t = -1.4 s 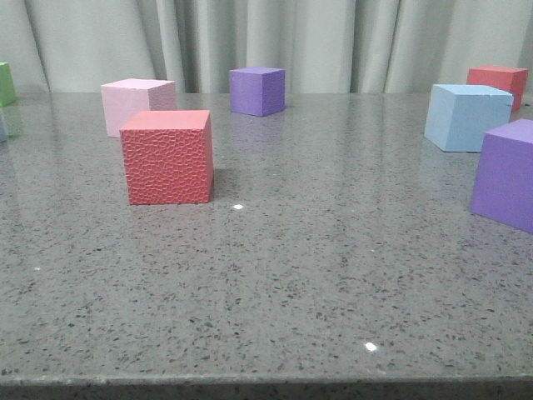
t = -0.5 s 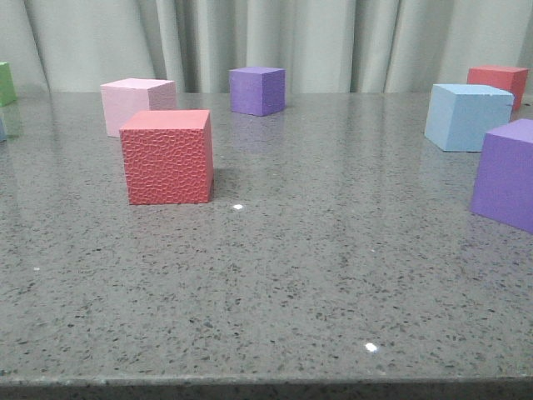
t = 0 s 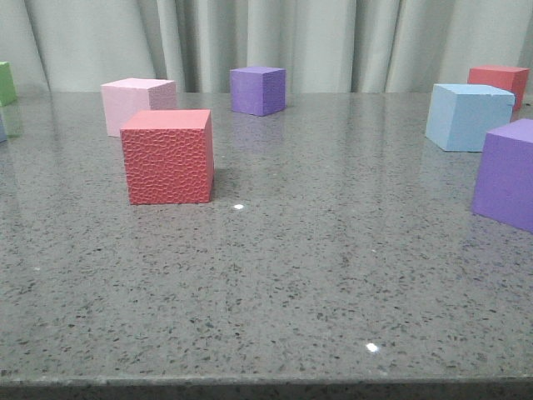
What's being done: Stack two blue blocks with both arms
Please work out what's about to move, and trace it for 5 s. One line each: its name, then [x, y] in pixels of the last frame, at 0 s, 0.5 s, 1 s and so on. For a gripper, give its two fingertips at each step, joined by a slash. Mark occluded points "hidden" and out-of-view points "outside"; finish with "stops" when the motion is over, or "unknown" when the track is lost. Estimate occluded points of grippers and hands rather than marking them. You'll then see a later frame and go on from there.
light blue block: [470, 117] [470, 117] [470, 117] [470, 117] [470, 117] [470, 117] [470, 117] [473, 117] [476, 117] [476, 116] [396, 52]
robot's right gripper: outside outside outside outside outside outside [448, 54]/[504, 62] [438, 91]/[492, 99] [438, 112]/[487, 118] [440, 112]/[485, 118] [366, 38]/[409, 48]

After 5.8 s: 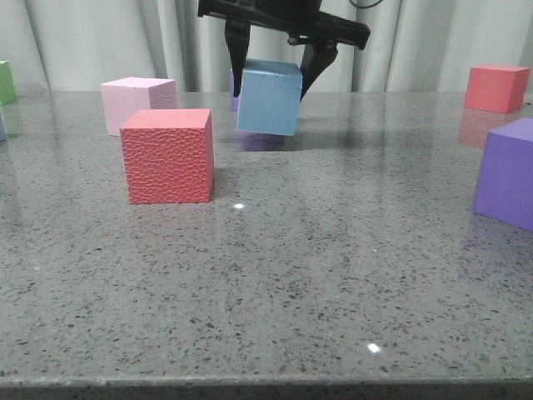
light blue block: [269, 97] [266, 110] [264, 118] stops
light blue block: [0, 115] [0, 115] [0, 115] [0, 115] [0, 115] [0, 115] [0, 115] [0, 92] [0, 54] [84, 28] [188, 5]
robot's right gripper: [240, 89]/[284, 98] [240, 93]/[283, 103] [235, 92]/[285, 103] [235, 27]/[290, 41] outside outside outside outside outside outside outside

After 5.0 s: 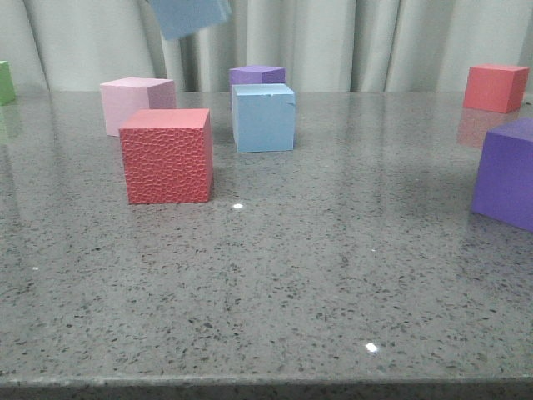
light blue block: [188, 5] [243, 31] [251, 45] [260, 56] [266, 60] stops
robot's left gripper: outside [217, 9]/outside [227, 31]/[265, 12] [223, 32]/[275, 5] outside outside outside outside outside outside outside

